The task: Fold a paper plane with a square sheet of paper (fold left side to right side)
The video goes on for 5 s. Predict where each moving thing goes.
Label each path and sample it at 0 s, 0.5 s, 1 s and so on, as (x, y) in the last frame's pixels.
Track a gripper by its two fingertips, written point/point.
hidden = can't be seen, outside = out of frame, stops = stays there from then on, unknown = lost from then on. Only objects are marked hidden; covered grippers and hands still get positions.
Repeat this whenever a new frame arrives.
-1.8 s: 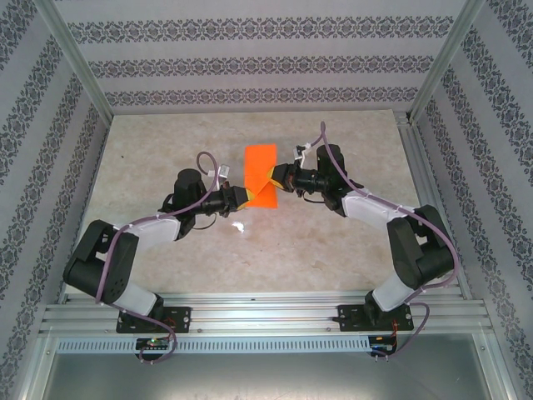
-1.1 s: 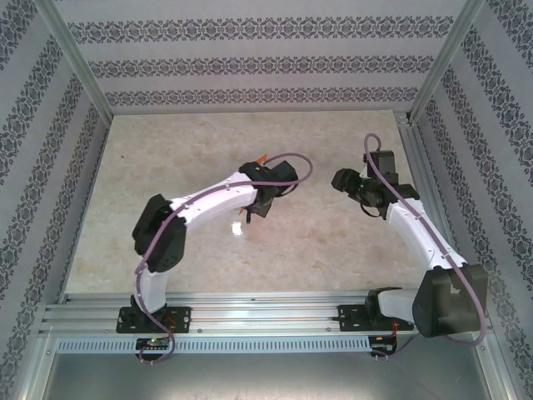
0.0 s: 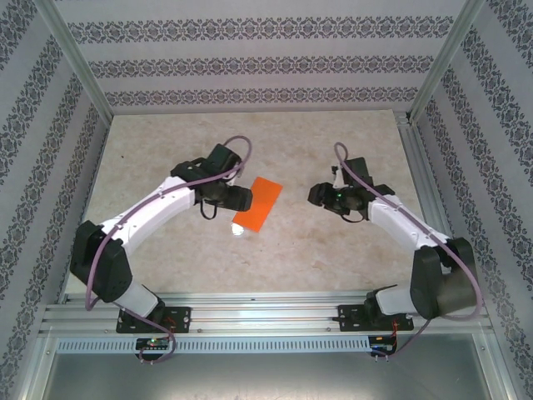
robot's left gripper: (227, 201)/(247, 205) (220, 213)/(238, 208) (225, 220)/(243, 213) (236, 218)/(245, 214) (242, 214)/(243, 213) (245, 214)/(249, 212) (247, 206)/(253, 203) (253, 203)/(257, 201) (256, 197)/(259, 195) stops
robot's right gripper: (311, 198)/(323, 203) (264, 179)/(275, 183) (266, 185)/(277, 189) (266, 184)/(278, 188) (267, 184)/(280, 188) (258, 201)/(271, 206) (255, 206)/(267, 210) (257, 203)/(267, 207) (260, 205)/(271, 206) (242, 223)/(259, 215) (249, 220)/(259, 215)

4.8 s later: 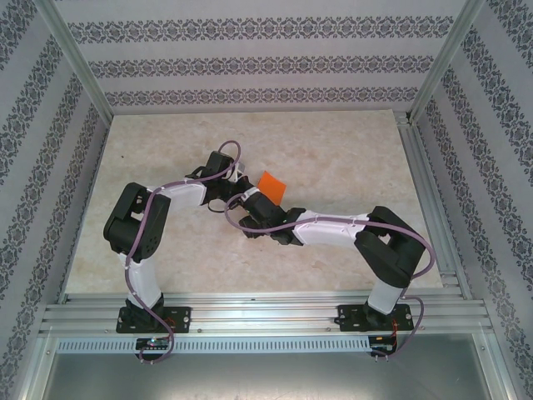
orange paper sheet: (265, 200) (262, 201) (258, 203) (256, 204) (256, 205) (255, 205) (255, 201) (256, 199) (259, 201) stops
robot's left gripper: (258, 198)/(259, 197) (258, 197)/(259, 197) (247, 196)/(259, 189) (245, 191)/(246, 191) (240, 193)/(247, 188) (238, 206)/(239, 206) (244, 204)/(244, 204) (247, 206)/(247, 206) (243, 205)/(246, 204) (245, 182)/(248, 180) (261, 189)/(263, 187)
robot's right gripper: (245, 223)/(259, 215) (256, 215)/(256, 215) (259, 215)/(259, 215) (267, 216)/(267, 216) (267, 216)/(267, 216) (266, 217)/(266, 217) (266, 217)/(266, 217) (260, 213)/(260, 213) (263, 217)/(263, 217) (263, 222)/(263, 222) (262, 223)/(262, 223)

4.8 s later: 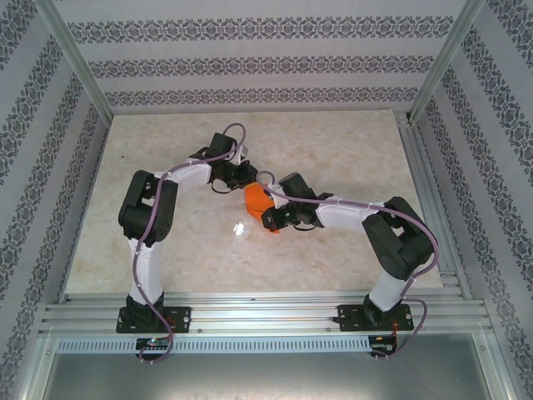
robot's left gripper: (257, 182)/(259, 180) (261, 191)/(263, 190) stops

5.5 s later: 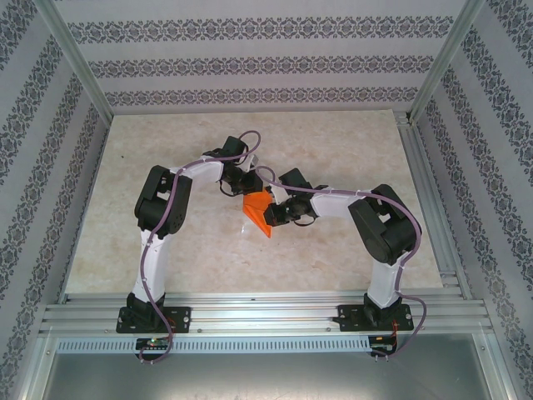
robot's left gripper: (260, 192)/(261, 192) (260, 192)/(261, 192) (260, 192)/(261, 192) (260, 192)/(261, 192) (255, 186)/(262, 185) (244, 187)/(245, 186) (261, 206)/(262, 206) (257, 212)/(258, 211) stops
robot's right gripper: (265, 221)/(265, 221) (265, 221)/(265, 221) (264, 220)/(264, 220) (265, 221)/(265, 221) (265, 221)/(265, 221) (265, 221)/(265, 221) (265, 221)/(265, 221) (265, 221)/(265, 221) (265, 221)/(265, 221) (270, 209)/(273, 209) (265, 219)/(271, 219)

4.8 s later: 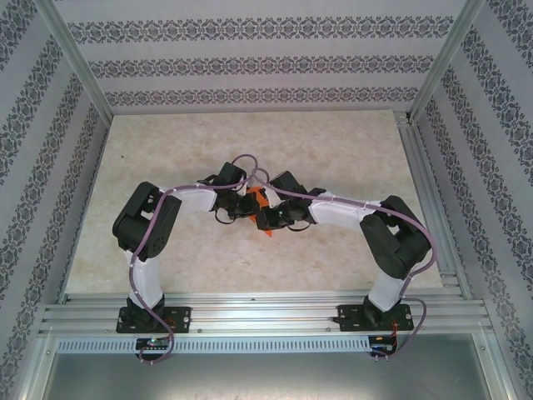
robot's left gripper: (258, 214)/(258, 214) (258, 214)/(258, 214) (258, 214)/(258, 214) (255, 208)/(260, 207) (258, 195)/(261, 194) stops
robot's right gripper: (257, 225)/(260, 225) (271, 212)/(278, 213) (270, 217)/(273, 218) (270, 217)/(270, 217) (269, 218)/(269, 218) (267, 214)/(267, 214) (267, 218)/(267, 218) (262, 221)/(262, 221) stops

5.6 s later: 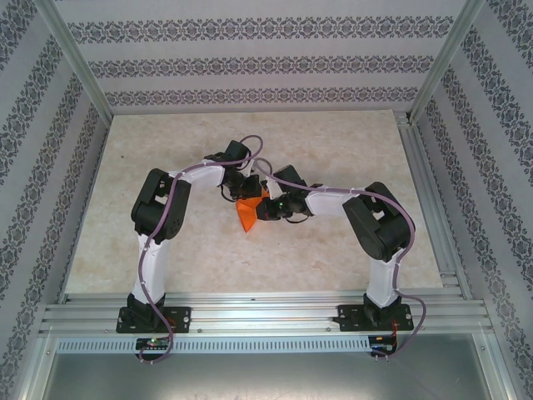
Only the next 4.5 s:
robot's left gripper: (258, 197)/(259, 197) (258, 197)/(259, 197) (258, 192)/(262, 191) (216, 179)/(228, 174) (222, 215)/(229, 210) (232, 225)/(233, 224) (237, 227)/(238, 227) (238, 222)/(238, 222) (238, 221)/(239, 219) (206, 201)/(217, 185)
robot's right gripper: (256, 216)/(256, 216) (255, 218)/(257, 218) (259, 210)/(269, 211) (260, 199)/(273, 201) (260, 199)/(272, 201) (257, 196)/(267, 198) (269, 188)/(283, 187) (245, 242)/(258, 231) (241, 233)/(244, 230) (251, 232)/(251, 232)

